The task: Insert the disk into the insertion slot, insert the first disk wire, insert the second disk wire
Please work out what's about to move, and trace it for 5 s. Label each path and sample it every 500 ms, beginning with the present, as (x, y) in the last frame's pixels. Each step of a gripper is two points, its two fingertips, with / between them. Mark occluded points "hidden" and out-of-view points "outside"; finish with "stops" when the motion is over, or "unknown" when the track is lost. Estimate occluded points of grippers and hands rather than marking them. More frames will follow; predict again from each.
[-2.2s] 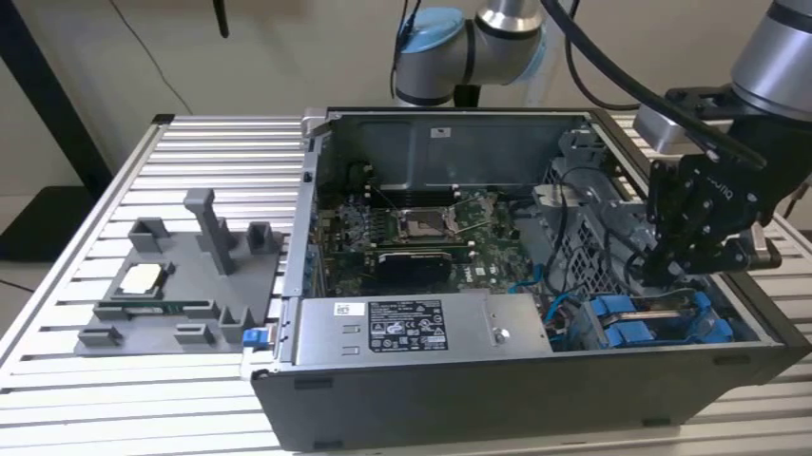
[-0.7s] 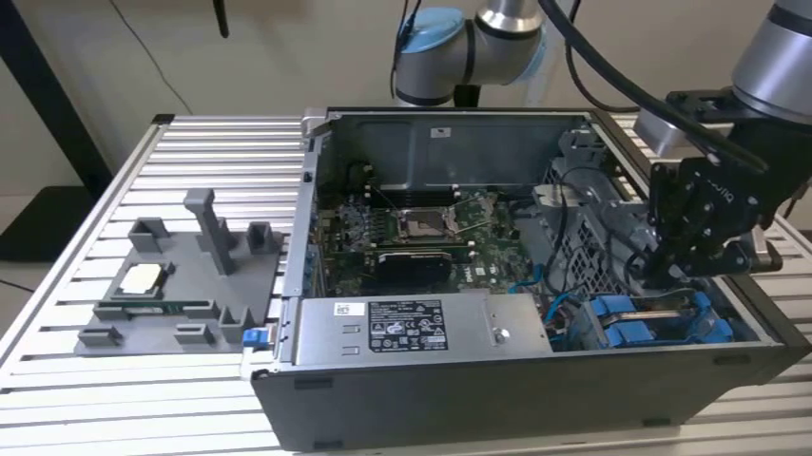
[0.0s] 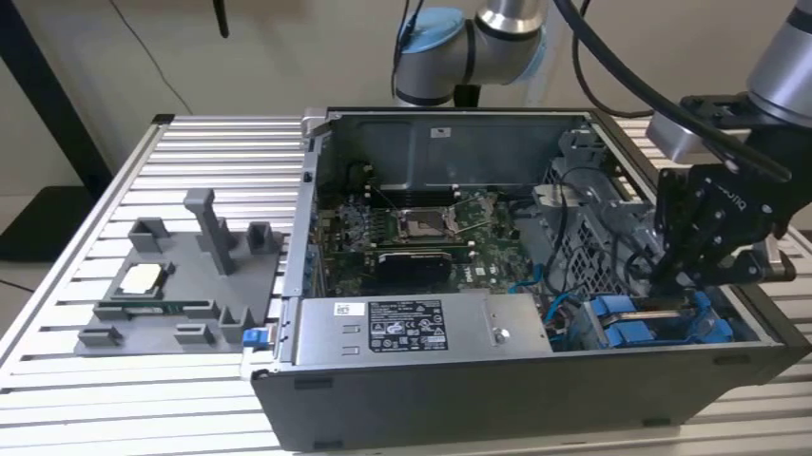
black disk power cable connector: (655, 285) (659, 287) (661, 289) (662, 289) (663, 290) (664, 290) (669, 286) (679, 275) (689, 264) (697, 256) (697, 256)
gripper: (661, 284)/(667, 291) (665, 286)/(671, 293) (672, 286)/(678, 294) (675, 287)/(680, 295) (675, 289)/(680, 297) (672, 293)/(678, 300) (671, 292)/(678, 300) (681, 273)/(692, 288) (692, 259)/(703, 274) (699, 250)/(711, 264) (699, 250)/(711, 264)

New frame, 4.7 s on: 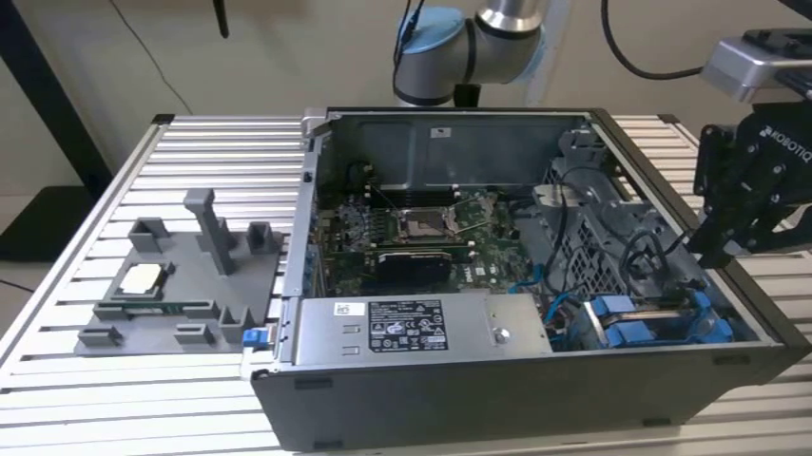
gripper: (699, 250)/(711, 264) (699, 250)/(711, 264) (701, 250)/(714, 264) (709, 249)/(722, 264) (711, 248)/(724, 262) (709, 242)/(721, 256) (714, 235)/(725, 249) (716, 234)/(727, 249) (716, 234)/(727, 249) (721, 234)/(732, 249) (726, 235)/(738, 249)

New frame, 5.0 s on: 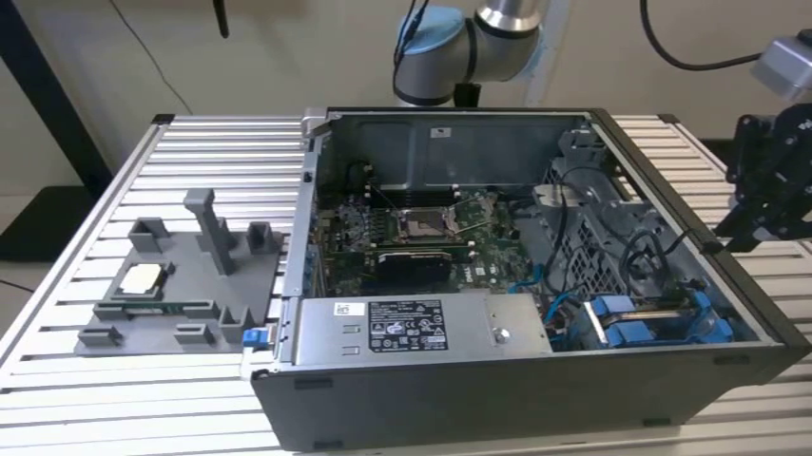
black disk power cable connector: (708, 247) (708, 247) (708, 247) (708, 247) (707, 247) (704, 244) (699, 238) (693, 236) (687, 234) (681, 233) (669, 234)
gripper: (726, 235)/(738, 249) (725, 235)/(737, 249) (723, 236)/(734, 250) (720, 236)/(730, 251) (715, 237)/(725, 251) (708, 233)/(717, 247) (701, 227)/(709, 241) (700, 229)/(703, 235) (700, 230)/(702, 235) (689, 228)/(692, 233) (675, 226)/(678, 231)

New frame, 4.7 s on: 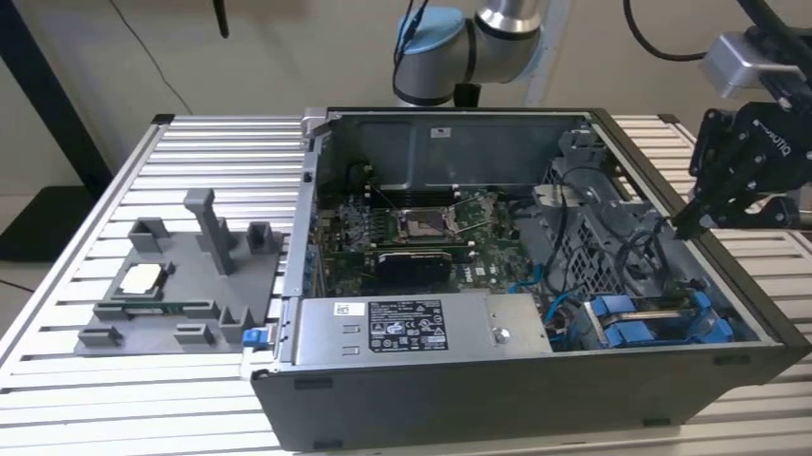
black disk power cable connector: (679, 232) (663, 236) (647, 240) (631, 244) (632, 257) (637, 271) (643, 275) (654, 279) (658, 282) (661, 285) (664, 287)
gripper: (684, 227)/(686, 232) (668, 225)/(670, 230) (636, 225)/(638, 230) (627, 234)/(629, 239) (635, 247)/(638, 253) (644, 261)/(647, 266) (651, 269)/(655, 274) (659, 272)/(663, 277) (665, 275)/(669, 280) (668, 277)/(672, 282) (671, 279)/(674, 284)

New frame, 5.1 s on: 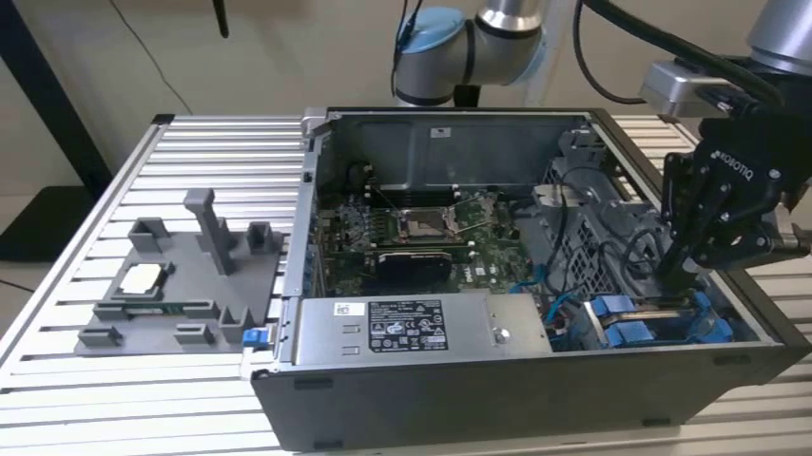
black disk power cable connector: (665, 288) (665, 288) (661, 285) (653, 280) (647, 275) (642, 272) (639, 271) (639, 275) (641, 279) (646, 285) (651, 290)
gripper: (671, 279)/(675, 284) (671, 282)/(674, 287) (666, 280)/(669, 285) (658, 273)/(661, 278) (654, 268)/(657, 273) (651, 266)/(654, 271) (647, 263)/(650, 269) (650, 270)/(652, 275) (647, 274)/(649, 280) (650, 282)/(653, 287) (656, 284)/(659, 290)

